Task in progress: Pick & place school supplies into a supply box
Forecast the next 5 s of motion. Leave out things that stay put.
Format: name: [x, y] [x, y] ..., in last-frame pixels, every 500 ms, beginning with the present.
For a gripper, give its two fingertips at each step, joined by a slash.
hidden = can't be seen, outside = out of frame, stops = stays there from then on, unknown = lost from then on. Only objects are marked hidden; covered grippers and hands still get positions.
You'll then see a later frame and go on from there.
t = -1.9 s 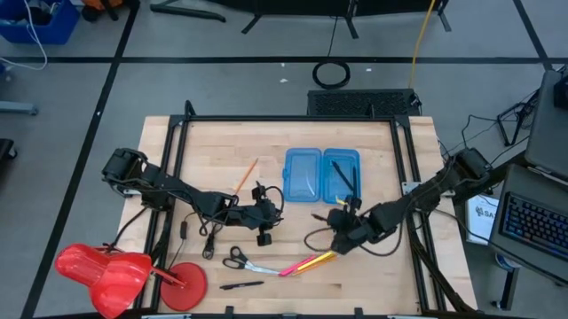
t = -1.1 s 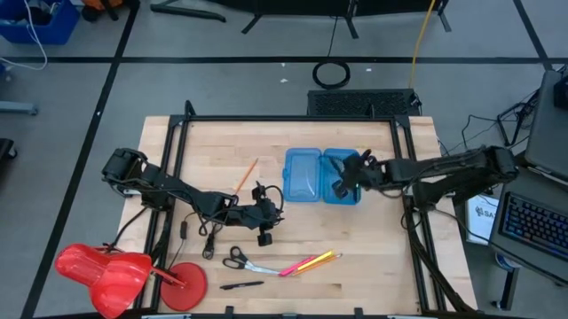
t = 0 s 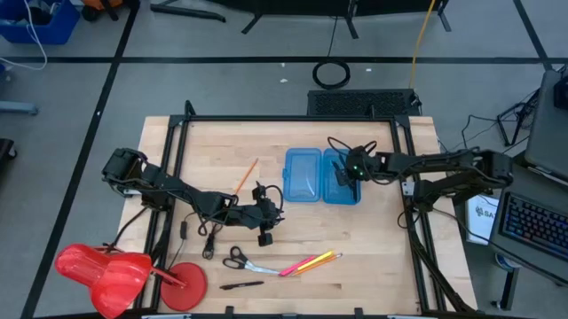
robot's left gripper: [284, 211]/[285, 217] [284, 211]/[284, 217] [283, 211]/[284, 217] [284, 218]/[285, 225] [287, 224]/[287, 230] [279, 218]/[279, 224] [262, 213]/[261, 220] [256, 210]/[256, 216] stops
robot's right gripper: [344, 170]/[346, 170] [341, 169]/[343, 168] [326, 171]/[328, 170] [309, 180]/[310, 179] [297, 187]/[298, 185] [293, 189]/[293, 187] [278, 195]/[280, 189] [264, 196]/[267, 190] stops

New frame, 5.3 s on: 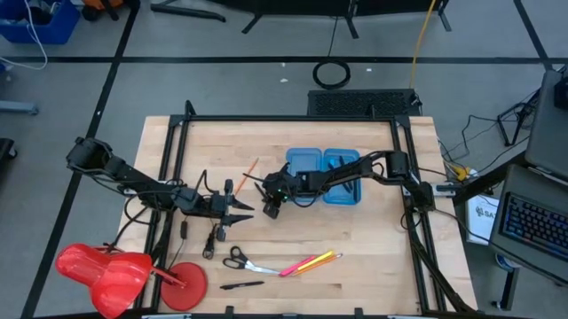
robot's right gripper: [264, 201]/[267, 195] [266, 200]/[267, 198] [266, 199]/[266, 198] [264, 198]/[264, 197] [263, 196]/[264, 196] [262, 194]/[263, 194] [272, 179]/[272, 178] [289, 166]/[289, 166] [309, 159]/[309, 158] [333, 166]/[333, 165] [336, 172]/[337, 172]

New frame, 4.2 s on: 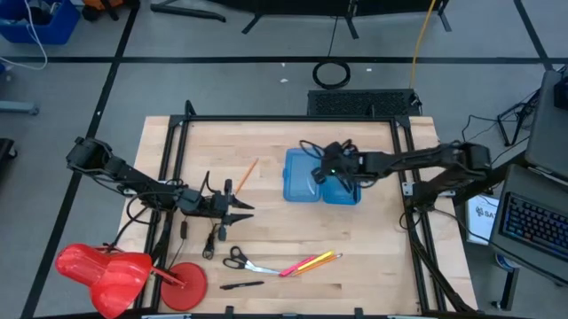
robot's right gripper: [322, 160]/[323, 159] [334, 170]/[335, 169] [338, 173]/[339, 173] [338, 174]/[340, 173] [333, 172]/[335, 171] [328, 171]/[329, 169] [318, 180]/[319, 178] [312, 202]/[313, 199] [304, 221]/[303, 218] [295, 250]/[294, 246] [296, 265]/[293, 257]

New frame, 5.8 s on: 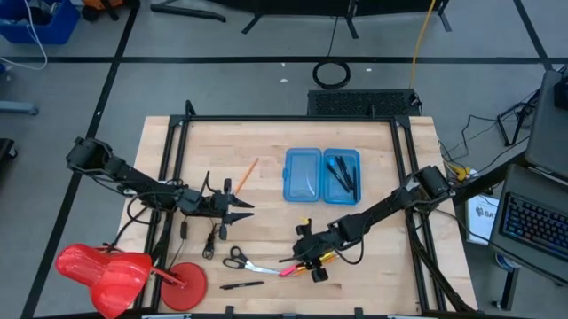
pink highlighter: [298, 265] [297, 263] [296, 262] [296, 261] [295, 262] [291, 264] [292, 260] [294, 242] [293, 227] [283, 220] [260, 232]
robot's right gripper: [295, 267]/[293, 260] [293, 274]/[291, 266] [294, 271]/[291, 264] [293, 266]/[291, 259] [293, 268]/[291, 261] [289, 266]/[289, 265] [287, 263]/[287, 261] [287, 249]/[287, 247] [290, 225]/[291, 224] [296, 197]/[296, 197] [287, 214]/[287, 213]

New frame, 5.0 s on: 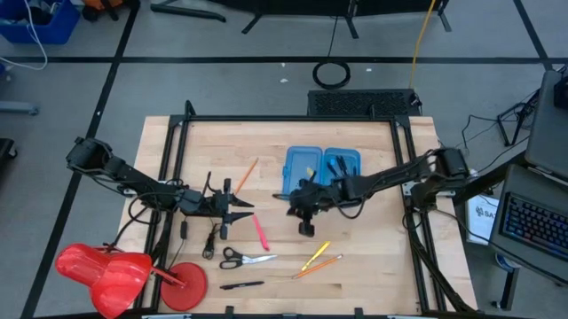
robot's right gripper: [287, 214]/[287, 213] [270, 230]/[270, 224] [260, 232]/[261, 226] [257, 234]/[262, 224] [253, 233]/[258, 223] [255, 238]/[260, 228] [260, 235]/[263, 229] [264, 234]/[265, 231] [267, 233]/[268, 231] [267, 232]/[268, 231] [271, 230]/[271, 229]

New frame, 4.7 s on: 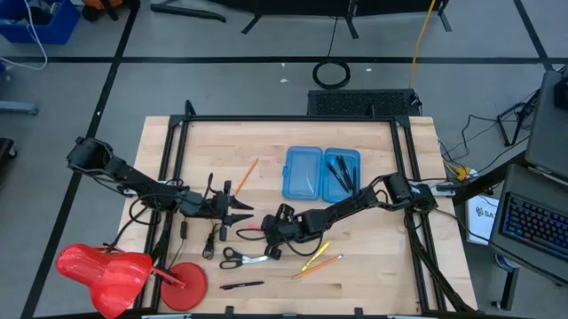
pink highlighter: [267, 230] [273, 231] [273, 228] [272, 226] [270, 223] [269, 222] hidden hidden [271, 216] [271, 220] [269, 224]
robot's right gripper: [269, 231]/[270, 230] [271, 228]/[271, 227] [273, 225]/[273, 225] [276, 220]/[276, 219] [282, 212]/[282, 212] [274, 220]/[275, 215] [263, 224]/[270, 215] [263, 224]/[269, 216] [267, 227]/[272, 219] [277, 228]/[279, 223] [280, 232]/[280, 229]

